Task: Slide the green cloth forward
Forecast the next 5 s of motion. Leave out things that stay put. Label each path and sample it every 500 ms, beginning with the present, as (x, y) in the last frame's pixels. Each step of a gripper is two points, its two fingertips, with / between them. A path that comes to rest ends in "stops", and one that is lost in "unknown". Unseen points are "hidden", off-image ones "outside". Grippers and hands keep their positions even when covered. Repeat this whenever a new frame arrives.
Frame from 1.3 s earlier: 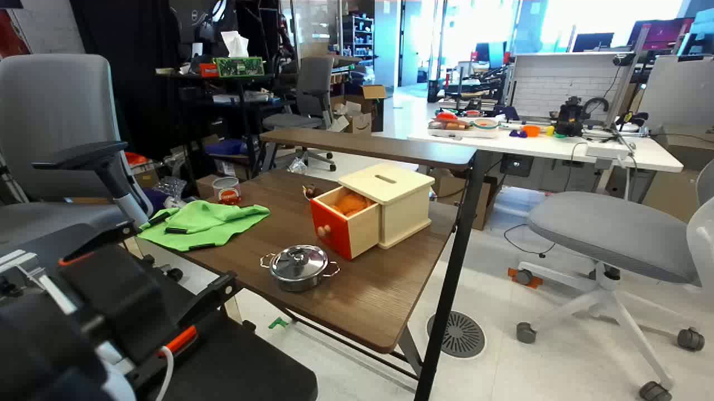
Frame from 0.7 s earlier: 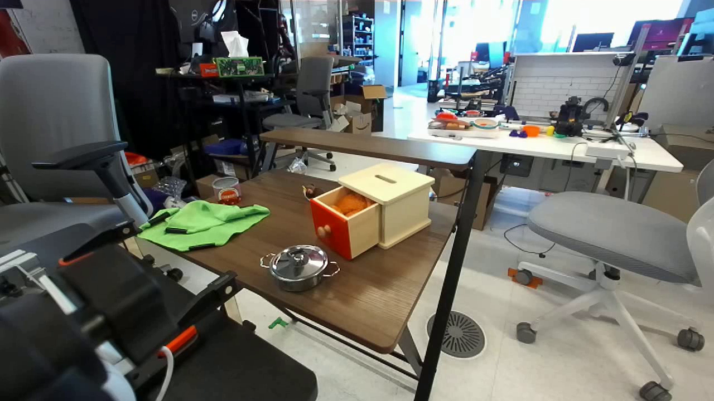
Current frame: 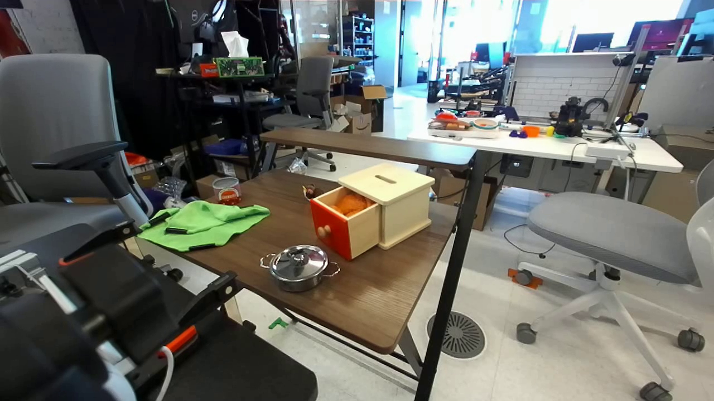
green cloth: (203, 224) (203, 224) (203, 224) (203, 224) (203, 224) (203, 224) (205, 224) (207, 225) (223, 231) (241, 241) (253, 235)
gripper: (161, 30)/(117, 18) (166, 128)/(135, 117) (166, 152)/(137, 140) (165, 158)/(137, 146) (176, 192)/(156, 178) (202, 202)/(185, 190) (210, 216)/(195, 203) (218, 221)/(205, 208) (236, 227)/(223, 214) (255, 242)/(241, 229) (269, 237)/(260, 223)

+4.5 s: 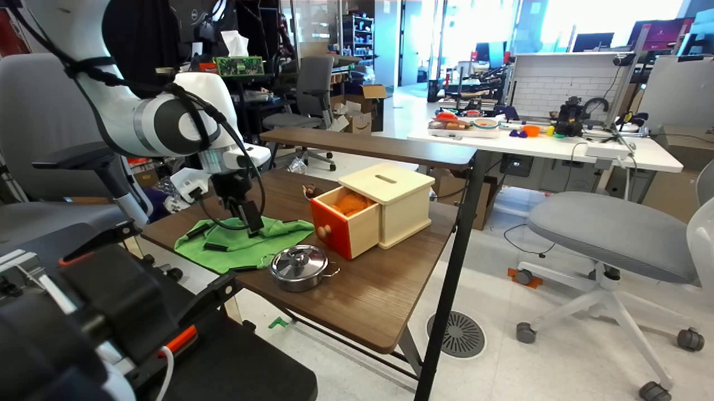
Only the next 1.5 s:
green cloth: (242, 242) (254, 234) (262, 223) (264, 212)
gripper: (256, 242)/(242, 230) (270, 236)/(261, 222) (277, 224)/(273, 208) (274, 210)/(272, 194)

